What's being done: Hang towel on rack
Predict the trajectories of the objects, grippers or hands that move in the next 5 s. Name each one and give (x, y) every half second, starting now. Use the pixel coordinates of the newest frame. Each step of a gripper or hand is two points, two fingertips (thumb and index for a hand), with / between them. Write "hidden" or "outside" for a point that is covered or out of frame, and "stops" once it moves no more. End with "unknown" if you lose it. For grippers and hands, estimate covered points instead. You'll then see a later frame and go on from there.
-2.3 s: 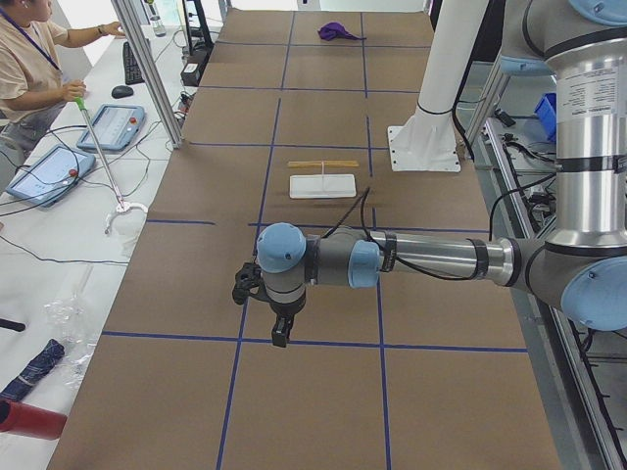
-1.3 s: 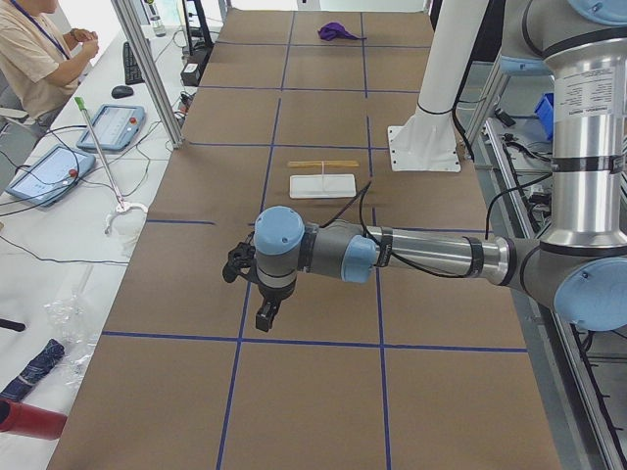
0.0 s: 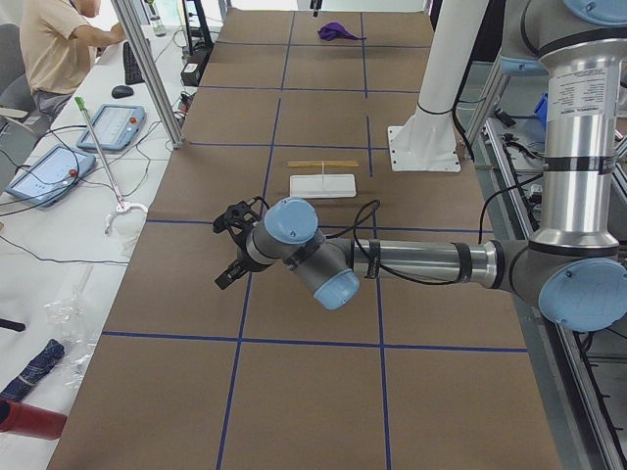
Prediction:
purple towel: (336, 31) (336, 31) (336, 31) (336, 31) (336, 31) (336, 31) (335, 33) (332, 36) (329, 40) (310, 49) hidden
hand on the left: (120, 26)/(125, 33) (119, 24)/(126, 30) (119, 22)/(126, 26) (119, 22)/(126, 25) (119, 22)/(126, 25) (119, 22)/(126, 25) (112, 28)/(119, 33) (102, 39)/(108, 44) (93, 50)/(97, 55) (86, 59)/(90, 64) (82, 68)/(86, 75)
hand on the right: outside outside (112, 20)/(118, 17) (112, 19)/(118, 17) (112, 19)/(118, 17) (112, 19)/(118, 17) (127, 20)/(134, 19) (151, 23)/(158, 23) (171, 25)/(178, 26) (126, 20)/(133, 18) (95, 43)/(103, 42)
robot's left gripper: (223, 281)/(251, 259) (223, 277)/(250, 256) (222, 275)/(250, 254) (222, 274)/(250, 253) (222, 273)/(250, 252) (222, 273)/(250, 253) (222, 274)/(250, 253) (223, 269)/(251, 249) (222, 236)/(247, 217) (226, 188)/(243, 165) (253, 133)/(259, 109)
robot's right gripper: (315, 21)/(312, 13) (334, 27)/(332, 17) (345, 31)/(344, 23) (349, 38)/(346, 30) (352, 41)/(348, 34) (353, 42)/(350, 36) (352, 40)/(352, 40) (344, 42)/(344, 42) (325, 40)/(324, 40) (304, 39)/(303, 38) (299, 29)/(299, 29)

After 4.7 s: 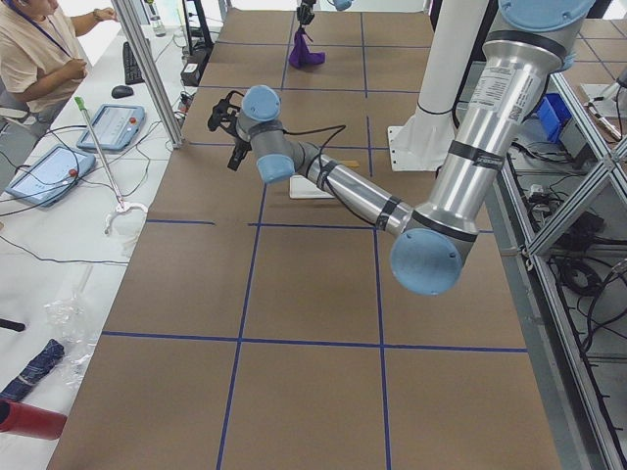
purple towel: (304, 52) hidden hidden (305, 96) (306, 97) (308, 99) (310, 100) (312, 101) (313, 101) (313, 112) (314, 129)
hand on the left: (83, 62)/(87, 68) (82, 71)/(86, 79) (82, 77)/(87, 85) stops
hand on the right: (110, 18)/(118, 15) (88, 58)/(95, 57) outside outside outside outside outside outside outside outside outside
robot's left gripper: (234, 166)/(247, 143) (265, 118)/(266, 94) (284, 95)/(278, 77) (289, 96)/(283, 82) (299, 104)/(292, 89) (308, 100)/(300, 86) (310, 99)/(301, 86) (308, 94)/(304, 87) (307, 93)/(306, 93) (308, 95)/(308, 95) (308, 108)/(308, 108)
robot's right gripper: (300, 34)/(300, 34) (299, 30)/(298, 30) (301, 47)/(301, 47) (304, 59)/(304, 58) (306, 61)/(305, 60) (312, 61)/(312, 61) (314, 61)/(314, 60) (314, 60)/(314, 60) (314, 59)/(314, 59) (321, 63)/(316, 60) (327, 60)/(314, 53)

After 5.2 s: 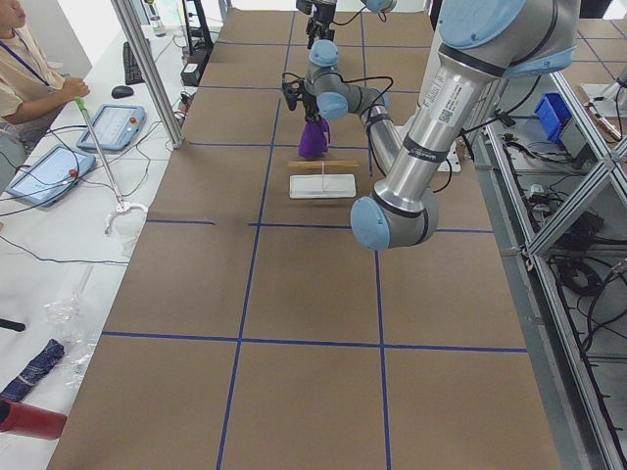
purple towel: (315, 138) (311, 156) (310, 165) (310, 168) hidden hidden hidden hidden (313, 167) stops
hand on the left: (82, 81)/(88, 89) (82, 81)/(88, 89) (82, 81)/(88, 89) (82, 81)/(88, 89) (82, 81)/(88, 89) (82, 81)/(88, 89) (77, 80)/(83, 88) (71, 79)/(77, 86) (65, 84)/(69, 91) (56, 100)/(61, 107) (48, 117)/(52, 123)
robot's left gripper: (308, 119)/(308, 119) (305, 155)/(305, 154) (302, 176)/(302, 176) (299, 181)/(299, 181) (293, 187)/(298, 175) (265, 204)/(279, 185) (246, 271)/(257, 245) (258, 344)/(270, 310) (285, 363)/(294, 328) (280, 352)/(290, 318) (278, 342)/(289, 309)
robot's right gripper: (322, 59)/(310, 51) (310, 47)/(298, 36) (307, 35)/(294, 25) (307, 33)/(294, 23) (308, 26)/(297, 15) (315, 13)/(309, 2) (326, 9)/outside stops

